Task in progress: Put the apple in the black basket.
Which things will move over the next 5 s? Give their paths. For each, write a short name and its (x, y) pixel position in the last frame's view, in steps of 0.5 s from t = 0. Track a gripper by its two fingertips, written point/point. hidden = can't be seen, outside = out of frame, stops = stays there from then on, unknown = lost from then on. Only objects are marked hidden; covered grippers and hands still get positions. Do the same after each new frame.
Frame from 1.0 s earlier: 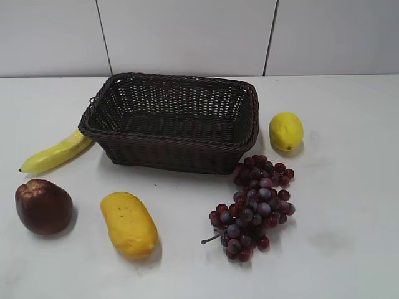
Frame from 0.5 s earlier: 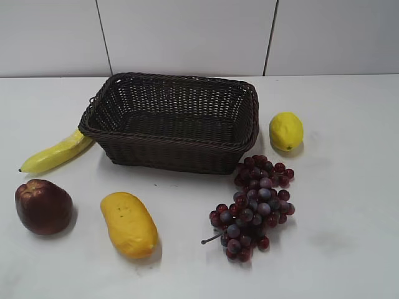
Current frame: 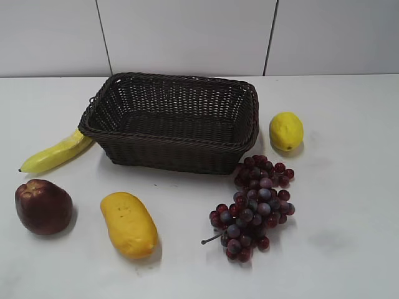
dark red apple: (44, 207) (44, 207) (44, 207) (44, 207) (44, 207) (44, 207) (42, 207) (33, 166) (72, 38) (143, 92) (152, 121)
robot's left gripper: outside outside outside outside/(16, 186) (7, 180)/(48, 193) (18, 200)/(55, 215) (20, 204)/(53, 216) outside/(36, 167) (48, 18)/(86, 19) (126, 90)/(156, 94) (135, 104)/(167, 109)

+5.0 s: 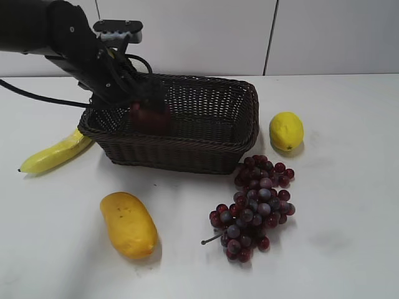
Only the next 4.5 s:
robot's left gripper: (135, 106)/(166, 111) (132, 98)/(164, 104) (80, 47)/(119, 56) outside outside outside stops

